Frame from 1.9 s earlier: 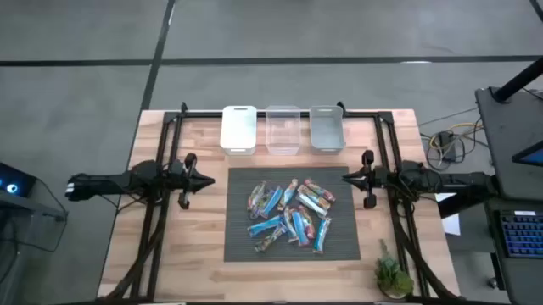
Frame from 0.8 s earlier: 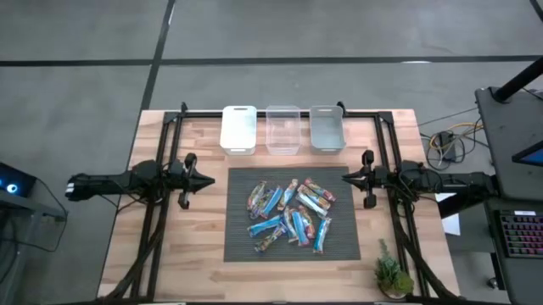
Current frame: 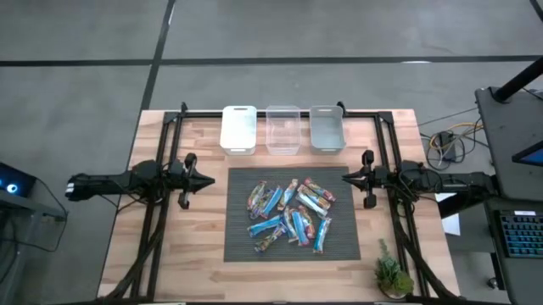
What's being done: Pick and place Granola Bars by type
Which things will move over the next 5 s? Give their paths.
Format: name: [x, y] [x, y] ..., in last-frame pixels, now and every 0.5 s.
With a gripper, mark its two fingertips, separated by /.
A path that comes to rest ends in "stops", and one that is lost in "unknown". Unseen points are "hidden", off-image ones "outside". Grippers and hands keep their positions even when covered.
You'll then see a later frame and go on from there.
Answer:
robot's left gripper: [217, 184]/[217, 184] [217, 183]/[217, 183] [217, 183]/[217, 183] [217, 183]/[217, 183] [209, 175]/[209, 175] [200, 167]/[200, 167] [195, 157]/[195, 157] [202, 149]/[202, 149] [204, 139]/[204, 139] [218, 141]/[218, 141] [224, 143]/[224, 143]
robot's right gripper: [342, 178]/[342, 177] [342, 178]/[342, 177] [342, 178]/[342, 177] [342, 177]/[342, 177] [345, 174]/[345, 173] [365, 159]/[365, 158] [373, 150]/[373, 149] [367, 139]/[367, 138] [363, 131]/[363, 130] [356, 133]/[356, 132] [352, 135]/[352, 134]

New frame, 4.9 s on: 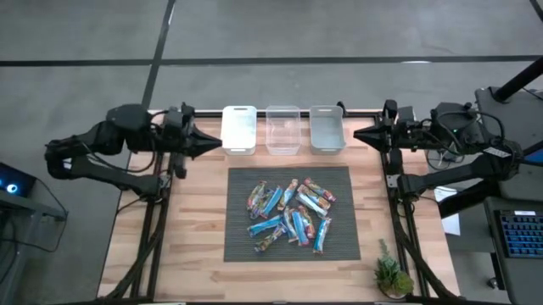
robot's left gripper: [223, 143]/[223, 143] [229, 149]/[229, 149] [228, 155]/[228, 155] [226, 160]/[226, 160] [230, 162]/[230, 162] [234, 160]/[234, 160] [233, 156]/[234, 161] [238, 160]/[241, 169] [247, 161]/[251, 170] [251, 167]/[256, 175] [250, 173]/[258, 179]
robot's right gripper: [353, 135]/[353, 134] [349, 137]/[349, 136] [343, 143]/[343, 142] [337, 148]/[337, 147] [333, 150]/[333, 149] stops

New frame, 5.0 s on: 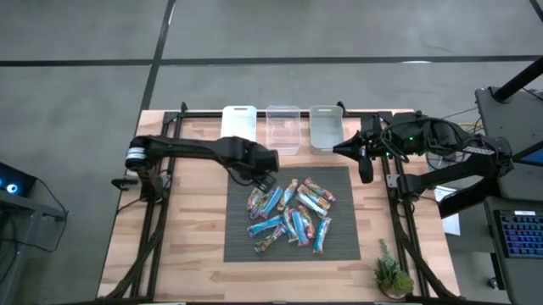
granola bar in red and blue wrapper: [256, 195] [256, 195] [256, 195] [256, 195] [256, 195] [256, 195] [255, 196] [254, 196] [252, 196] [253, 187] [254, 170]
robot's left gripper: [250, 173]/[258, 179] [253, 179]/[261, 184] [254, 183]/[262, 187] [259, 182]/[267, 186] [258, 183]/[265, 187] [256, 183]/[263, 187] [255, 184]/[262, 188] [257, 187]/[261, 189] [258, 188]/[260, 189] [258, 184]/[260, 185] [263, 154]/[266, 156]

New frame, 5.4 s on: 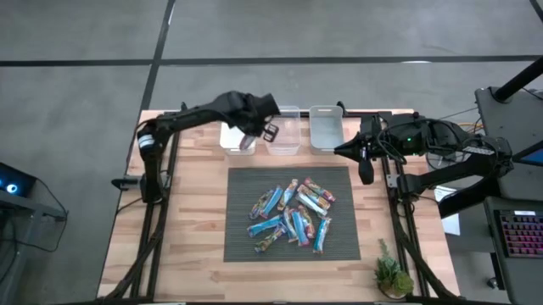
granola bar in red and blue wrapper: [249, 138] [242, 126] [237, 123] [233, 123] [232, 126] [232, 127] [233, 127] [234, 128] [235, 128] [240, 130] [241, 130]
robot's left gripper: [253, 126]/[256, 127] [241, 109]/[243, 109] [239, 110]/[241, 110] [233, 113]/[236, 113] [232, 118]/[234, 118] [232, 119]/[235, 119] [232, 119]/[235, 119] stops

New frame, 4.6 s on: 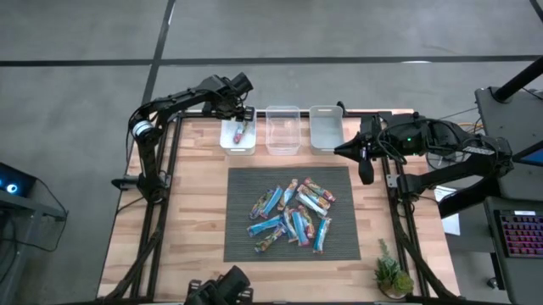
robot's left gripper: [229, 119]/[237, 120] [231, 121]/[238, 122] [233, 123]/[235, 123] [234, 126]/[234, 126] [236, 123]/[236, 123] [242, 136]/[242, 136] [248, 164]/[248, 164] [250, 160]/[250, 160] [234, 147]/[234, 147] [217, 139]/[217, 139] [205, 134]/[205, 134]

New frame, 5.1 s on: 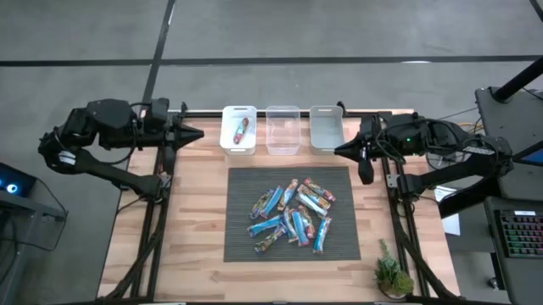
robot's right gripper: [334, 152]/[334, 151] [323, 159]/[324, 158] [320, 168]/[320, 167] [316, 175]/[317, 174] [323, 176]/[324, 176] [323, 175]/[326, 169] [322, 176]/[326, 169] [321, 183]/[325, 175] [317, 188]/[320, 180] stops

